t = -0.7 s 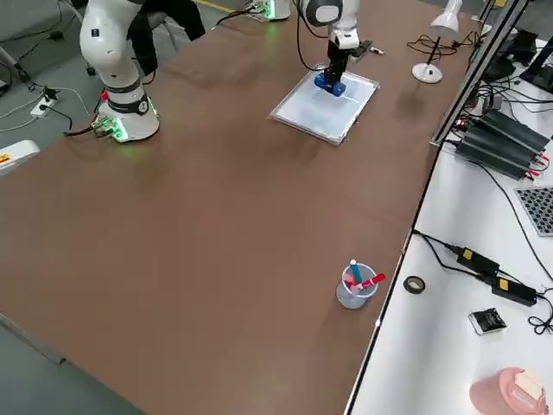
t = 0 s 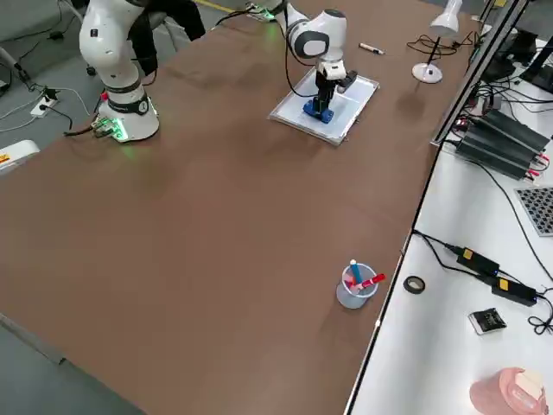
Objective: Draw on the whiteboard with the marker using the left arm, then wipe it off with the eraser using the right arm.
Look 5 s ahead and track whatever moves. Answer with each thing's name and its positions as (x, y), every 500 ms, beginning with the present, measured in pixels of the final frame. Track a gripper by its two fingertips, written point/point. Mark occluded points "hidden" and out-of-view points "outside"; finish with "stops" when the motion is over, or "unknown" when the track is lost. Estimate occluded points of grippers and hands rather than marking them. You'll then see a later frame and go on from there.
blue eraser: (318, 112) (319, 107) (321, 102) (324, 97) (327, 92) (331, 88) (332, 91) (318, 108) (303, 125) (287, 153) (270, 183)
robot's right gripper: (319, 118)/(325, 112) (320, 113)/(326, 107) (322, 109)/(327, 104) (326, 106)/(332, 100) (330, 98)/(337, 92) (331, 95)/(338, 89) (337, 90)/(343, 84) (331, 95)/(336, 88) (307, 130)/(310, 121) (292, 170)/(294, 159) (274, 195)/(277, 183)

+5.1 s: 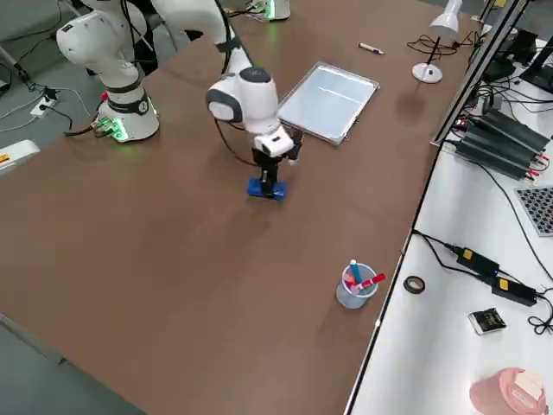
blue eraser: (267, 189) (258, 193) stops
robot's right gripper: (271, 197)/(274, 186) (259, 200)/(265, 189) (258, 200)/(265, 189) (258, 201)/(266, 187) (256, 202)/(268, 184) (256, 197)/(269, 179) (253, 173)/(267, 156) (258, 138)/(274, 121) (273, 107)/(291, 90) (278, 102)/(296, 85) (280, 93)/(299, 75)

